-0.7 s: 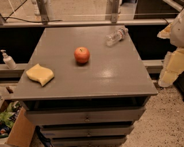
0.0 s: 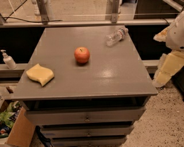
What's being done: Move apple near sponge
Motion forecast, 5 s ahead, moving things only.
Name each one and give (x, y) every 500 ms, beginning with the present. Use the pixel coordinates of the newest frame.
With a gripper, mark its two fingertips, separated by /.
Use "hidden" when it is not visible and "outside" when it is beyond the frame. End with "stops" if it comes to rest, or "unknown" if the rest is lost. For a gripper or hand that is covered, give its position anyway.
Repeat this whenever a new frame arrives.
red apple: (82, 55) (82, 55) (82, 55) (82, 55) (82, 55) (82, 55) (82, 55) (82, 55) (82, 55) (82, 54) (77, 55)
robot gripper: (157, 85)/(154, 38) (140, 83)/(137, 42) (123, 82)/(120, 47) (114, 79)/(112, 47) (112, 78)/(111, 47) (103, 74)/(103, 44) (94, 70)/(96, 42) (87, 67)/(90, 43) (80, 65)/(84, 43) (79, 61)/(80, 48) (74, 63)/(75, 49)

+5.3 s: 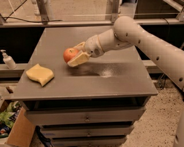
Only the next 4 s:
red apple: (72, 56) (65, 59) (60, 64) (59, 67) stops
robot gripper: (69, 64)/(70, 50) (63, 69)/(63, 53) (59, 73)/(58, 58) (58, 76)/(57, 61) (58, 77)/(57, 62) (58, 77)/(57, 62) (58, 78)/(57, 61) (64, 80)/(62, 57) (69, 82)/(67, 52)

